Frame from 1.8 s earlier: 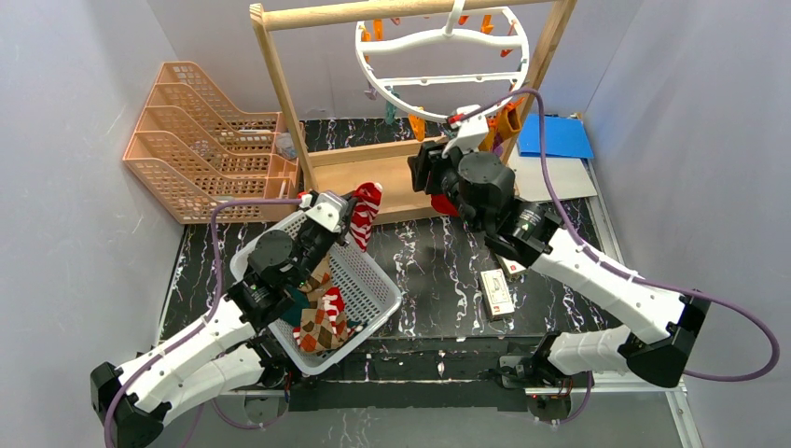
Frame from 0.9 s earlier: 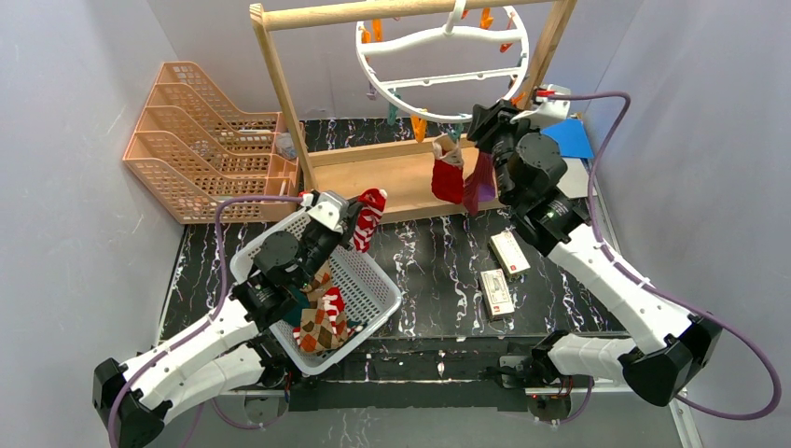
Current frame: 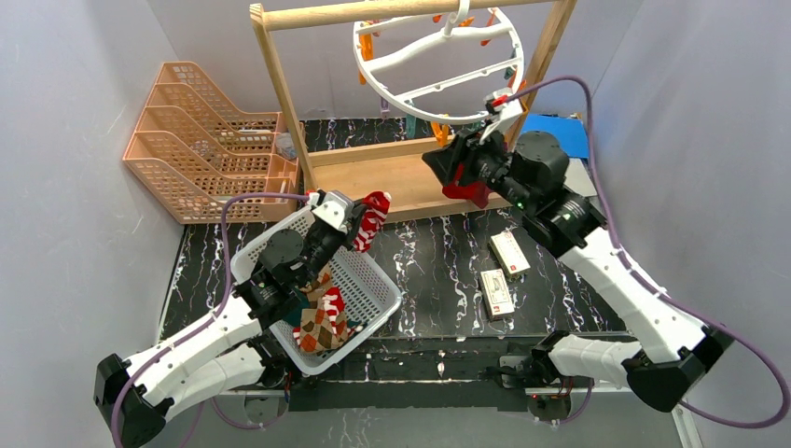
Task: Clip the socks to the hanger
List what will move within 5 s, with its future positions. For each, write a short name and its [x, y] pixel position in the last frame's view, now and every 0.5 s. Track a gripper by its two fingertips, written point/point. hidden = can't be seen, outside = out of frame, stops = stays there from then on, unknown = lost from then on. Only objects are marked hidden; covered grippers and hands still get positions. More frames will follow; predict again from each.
red and white striped sock: [372, 218] [375, 215] [378, 215] [387, 210] [412, 182] [422, 171] [416, 177] [410, 181] [400, 163] [408, 149] [422, 161]
red sock with beige cuff: [465, 172] [473, 179] [486, 163] [489, 162] [485, 168] [488, 168] [498, 163] [506, 159] [500, 170] [497, 170] [484, 165]
purple and orange sock: [497, 151] [499, 132] [495, 110] [487, 114] [497, 120] [499, 122] [494, 118] [488, 114] [491, 126] [491, 126] [491, 119]
robot's left gripper: [365, 200]/[368, 201] [368, 197]/[370, 198] [371, 197]/[373, 199] [384, 189]/[386, 191] [411, 158]/[413, 159] [426, 137]/[429, 139] [415, 153]/[417, 154] [404, 157]/[406, 159] [402, 134]/[405, 136] [418, 123]/[420, 125] [426, 128]/[428, 130]
robot's right gripper: [425, 153]/[443, 146] [447, 135]/[466, 134] [481, 119]/[501, 122] [500, 116]/[520, 121] [483, 133]/[508, 131] [481, 126]/[503, 128] [511, 108]/[533, 114] [528, 106]/[552, 117] [537, 116]/[562, 128] [507, 127]/[530, 127] [484, 138]/[504, 135]

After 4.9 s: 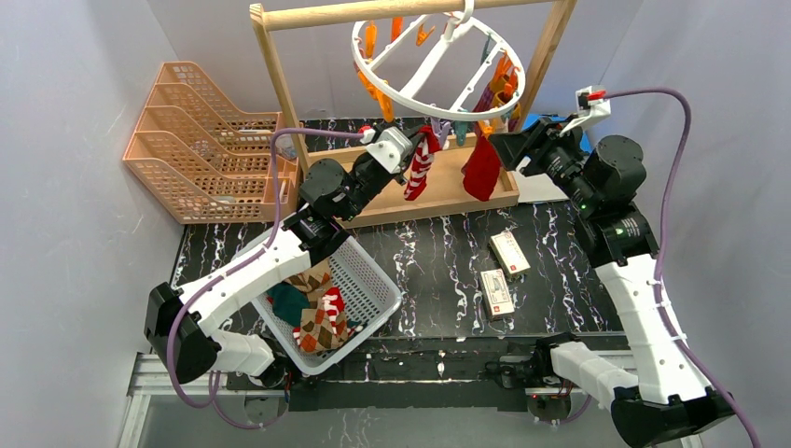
red and white striped sock: [421, 161] [423, 162] [427, 161] [428, 160] [427, 160] [427, 160] [427, 160] [428, 160] [432, 170] [440, 181] [448, 179]
robot's left gripper: [424, 127]/[426, 129] [429, 130]/[431, 132] [429, 128]/[431, 130] [429, 128]/[431, 130] [429, 128]/[431, 130] [429, 128]/[431, 130] [429, 128]/[431, 130] [429, 128]/[431, 130] [429, 142]/[431, 144] [441, 151]/[442, 152] [448, 148]/[450, 150]
robot's right gripper: [491, 134]/[511, 133] [477, 139]/[504, 137] [482, 135]/[513, 135] [478, 125]/[508, 125] [479, 121]/[502, 121] [477, 118]/[504, 118] [482, 118]/[498, 118] [484, 116]/[496, 116] [482, 117]/[493, 116] [479, 119]/[490, 119] [475, 121]/[485, 121]

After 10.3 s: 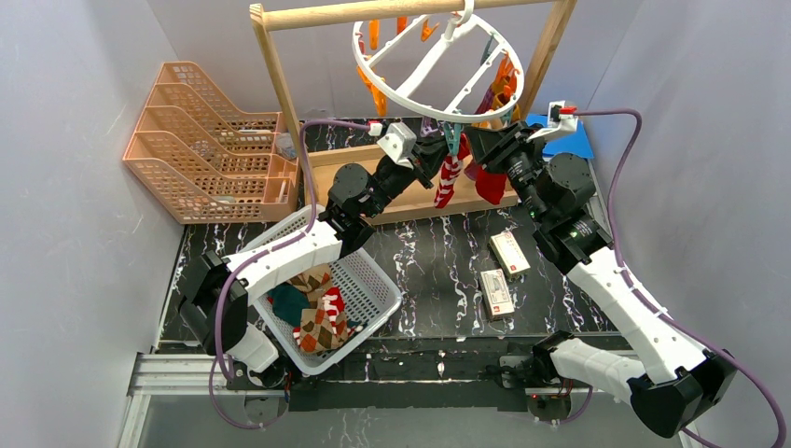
red and white striped sock: [451, 168] [453, 172] [455, 176] [457, 182] [454, 184] [451, 182] [448, 181] [448, 181] [445, 180] stops
robot's right gripper: [468, 127]/[476, 128] [470, 127]/[478, 129] [468, 129]/[475, 130] [468, 131]/[476, 132] [468, 132]/[476, 131] [459, 132]/[467, 131] [451, 131]/[459, 130] [448, 127]/[457, 126] [444, 121]/[458, 120] [448, 120]/[457, 119] [451, 119]/[459, 118]

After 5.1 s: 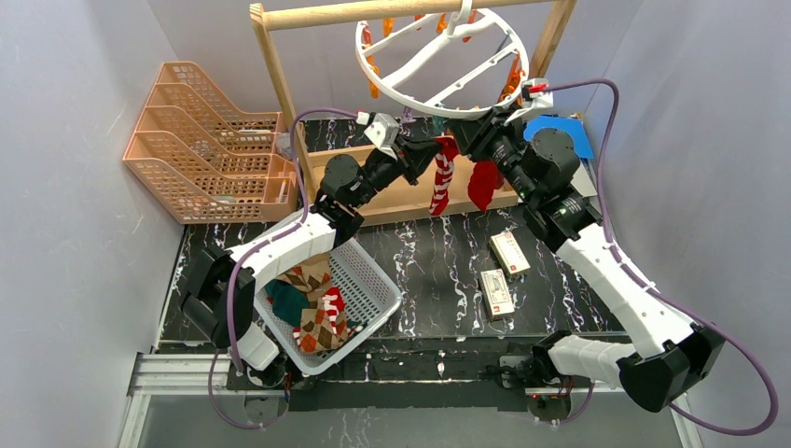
red and white striped sock: [442, 173] [440, 169] [439, 152] [436, 162] [431, 163] [426, 163] [431, 158] [438, 153] stops
red sock with beige cuff: [484, 171] [493, 175] [489, 169] [498, 157] stops
purple and orange sock: [499, 130] [496, 134] [499, 123] [490, 121] stops
robot's left gripper: [440, 140]/[442, 142] [437, 135]/[439, 136] [437, 117]/[439, 118] [434, 133]/[436, 135] [429, 132]/[431, 134] [423, 132]/[425, 133] [424, 120]/[426, 122] [435, 117]/[437, 119] [443, 118]/[445, 120] stops
robot's right gripper: [452, 119]/[460, 119] [460, 119]/[469, 118] [470, 121]/[479, 121] [491, 122]/[505, 125] [492, 130]/[515, 132] [461, 133]/[484, 128] [466, 126]/[487, 124] [475, 120]/[501, 119] [482, 122]/[510, 121] [483, 117]/[511, 113] [480, 118]/[505, 114]

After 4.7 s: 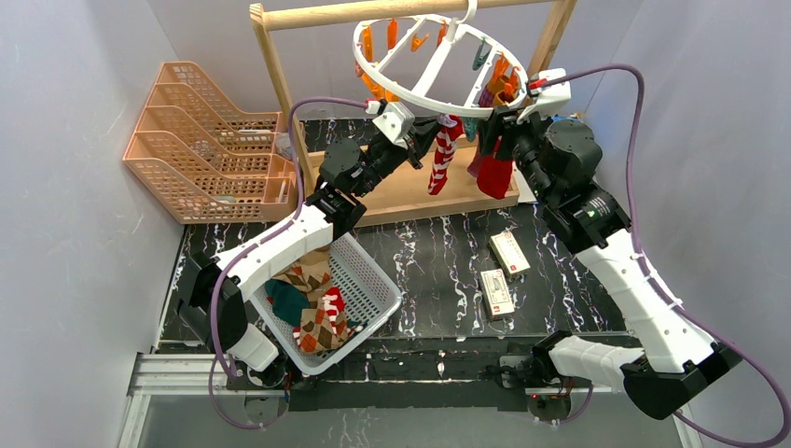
red and white striped sock: [442, 151] [444, 151] [443, 161] [443, 173] [448, 174] [454, 173] [459, 172] [460, 171] [458, 168] stops
robot's left gripper: [443, 118]/[445, 120] [443, 118]/[445, 120] [443, 118]/[445, 120] [441, 143]/[443, 145] [450, 143]/[451, 145] [457, 141]/[459, 143] [460, 137]/[462, 139] [460, 137]/[462, 139] [460, 135]/[462, 137] stops
robot's right gripper: [479, 118]/[507, 114] [482, 118]/[504, 114] [487, 115]/[499, 113] [485, 114]/[496, 113] [482, 117]/[492, 116] [479, 116]/[489, 116] [478, 118]/[488, 117] [476, 120]/[485, 120] [475, 121]/[484, 120] [473, 122]/[483, 121] [470, 125]/[479, 124]

